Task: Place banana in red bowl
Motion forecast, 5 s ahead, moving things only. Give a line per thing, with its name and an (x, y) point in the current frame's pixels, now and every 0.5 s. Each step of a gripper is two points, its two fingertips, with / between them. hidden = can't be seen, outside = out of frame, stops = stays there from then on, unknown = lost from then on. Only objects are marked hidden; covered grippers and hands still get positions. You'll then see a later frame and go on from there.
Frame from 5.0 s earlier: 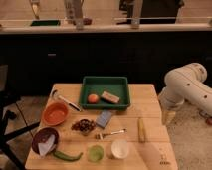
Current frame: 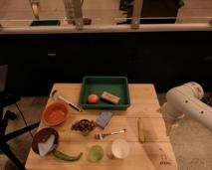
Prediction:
robot's right gripper: (168, 135)/(157, 112) (166, 137)/(153, 115) (161, 139)/(148, 119) (158, 141)/(145, 121) (156, 143)/(143, 124) (155, 142)/(142, 123) (152, 138)/(142, 119) (149, 141)/(145, 121) (146, 145)/(147, 126) (143, 144)/(147, 126) (140, 144)/(146, 126)

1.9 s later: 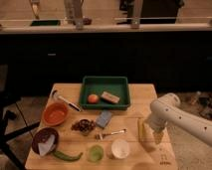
yellow banana: (142, 130) (142, 130) (142, 130) (142, 130) (142, 130) (142, 130) (141, 130) (139, 130) (135, 129) (132, 129) (129, 128)
robot's right gripper: (156, 143)/(143, 123) (156, 144)/(143, 124) (153, 138)/(143, 119) (149, 140)/(145, 120) (147, 145)/(147, 126) (143, 144)/(147, 125) (140, 144)/(146, 126) (137, 144)/(145, 127) (137, 145)/(144, 128) (139, 142)/(143, 132) (142, 138)/(142, 136)

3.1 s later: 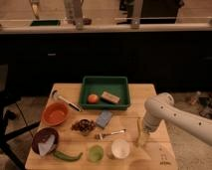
yellow banana: (141, 130) (138, 130) (135, 129) (131, 129) (128, 128) (125, 128) (121, 127) (118, 127) (115, 126) (111, 126) (108, 125)
robot's right gripper: (140, 144)/(146, 126) (137, 144)/(145, 127) (137, 145)/(145, 128) (139, 141)/(143, 133) (141, 138)/(142, 137) (142, 135)/(143, 134) (140, 134)/(140, 132) (131, 133)/(131, 131) (119, 131)/(120, 128) (114, 131)/(115, 126) (112, 137)/(116, 120)

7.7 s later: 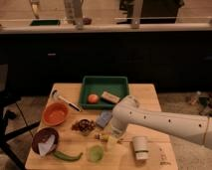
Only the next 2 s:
white paper cup: (141, 148) (135, 149) (132, 150) stops
robot's right gripper: (109, 148)/(114, 127) (111, 142)/(113, 134) (112, 139)/(113, 137) (113, 138)/(113, 137) (112, 133)/(113, 131)

